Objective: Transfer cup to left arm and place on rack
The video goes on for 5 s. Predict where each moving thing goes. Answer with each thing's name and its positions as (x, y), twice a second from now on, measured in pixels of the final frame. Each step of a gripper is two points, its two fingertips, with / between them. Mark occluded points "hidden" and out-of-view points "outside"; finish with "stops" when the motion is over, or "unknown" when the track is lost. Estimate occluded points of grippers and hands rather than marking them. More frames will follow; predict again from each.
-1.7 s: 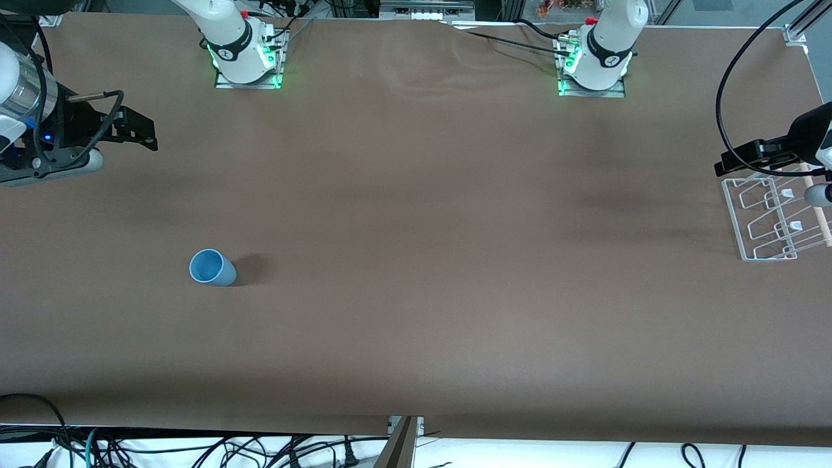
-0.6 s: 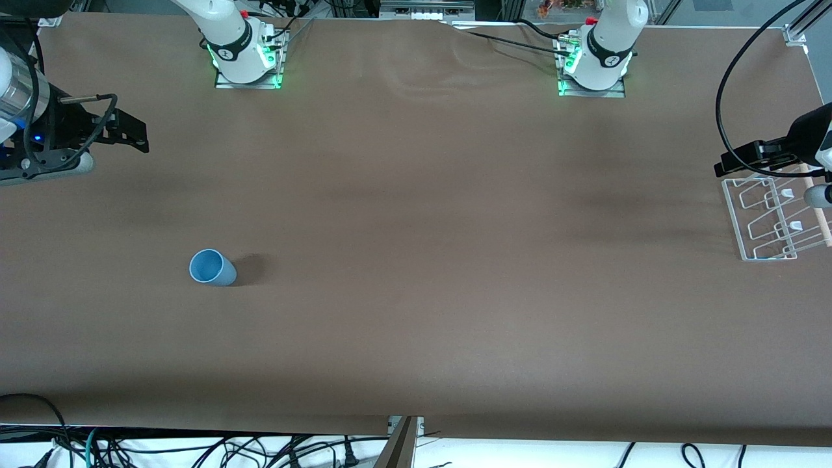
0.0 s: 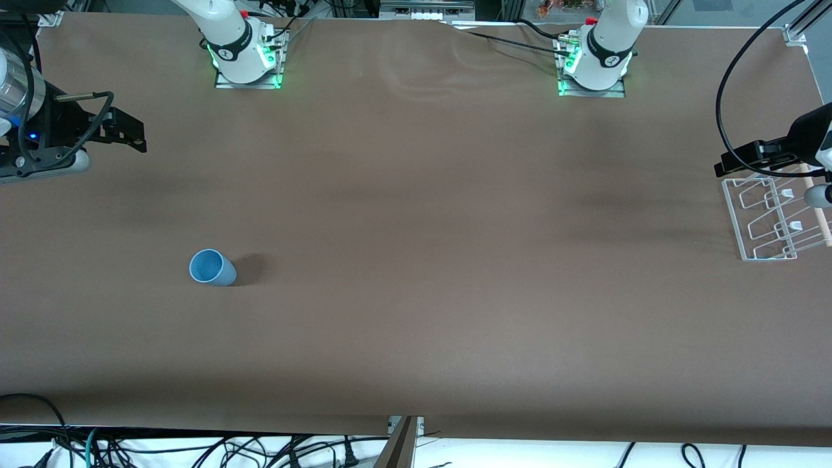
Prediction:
blue cup: (212, 268) (212, 268) (212, 268) (212, 268) (212, 268) (212, 268) (212, 268) (236, 251) (263, 235) (360, 234) (439, 237)
robot's left gripper: (718, 171)/(767, 164) (718, 171)/(767, 164) (717, 171)/(767, 165) (714, 171)/(763, 165) (713, 171)/(762, 165) (705, 170)/(755, 166) (701, 170)/(751, 166) (709, 165)/(760, 161) (701, 163)/(751, 162) (658, 174)/(696, 197) (624, 171)/(643, 213)
robot's right gripper: (88, 155)/(142, 148) (88, 156)/(142, 149) (129, 212)/(176, 205) (159, 257)/(200, 250) (155, 269)/(193, 261) (167, 269)/(202, 262) (192, 269)/(204, 266) (205, 260)/(206, 260) (249, 232)/(251, 232) (364, 206)/(365, 208) (440, 226)/(440, 229)

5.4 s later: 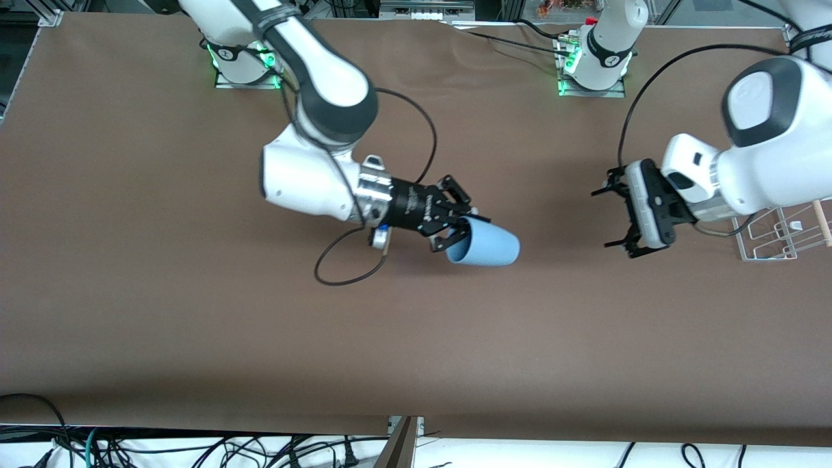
blue cup: (484, 243) (502, 230) (514, 222) (515, 221) (515, 221) (515, 221) (521, 221) (553, 230) (590, 238) hidden hidden
robot's left gripper: (594, 197)/(607, 243) (565, 213)/(572, 259) (546, 212)/(552, 258) (521, 205)/(526, 251) (520, 204)/(525, 250) (519, 213)/(522, 246) (523, 213)/(527, 246) (547, 219)/(553, 253) (632, 227)/(641, 260) (751, 207)/(763, 238) outside
robot's right gripper: (488, 223)/(488, 226) (514, 205)/(513, 207) (519, 200)/(519, 203) (519, 201)/(519, 203) (519, 201)/(519, 203) (520, 200)/(520, 202) (517, 193)/(515, 217) (483, 190)/(476, 242) (404, 169)/(407, 225) (315, 123)/(328, 172) (217, 122)/(243, 148)

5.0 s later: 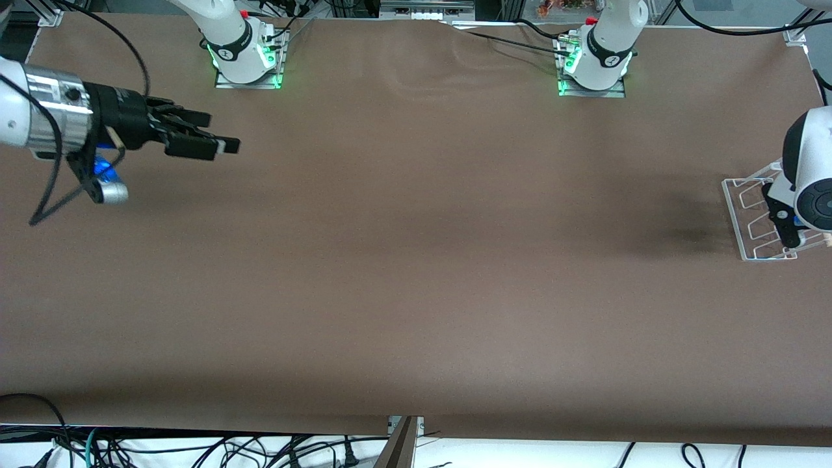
blue cup: hidden hidden hidden hidden hidden (816, 199) (788, 202) (759, 205) stops
robot's left gripper: outside outside outside outside outside outside outside outside (811, 166)/outside (755, 162)/(812, 174) (737, 154)/(793, 161)
robot's right gripper: (212, 122)/(239, 146) (145, 116)/(188, 116) (125, 151)/(172, 146) (106, 152)/(159, 147) (86, 160)/(142, 157) (92, 167)/(148, 168) (94, 167)/(150, 169) (89, 173)/(144, 176) (82, 174)/(135, 176) stops

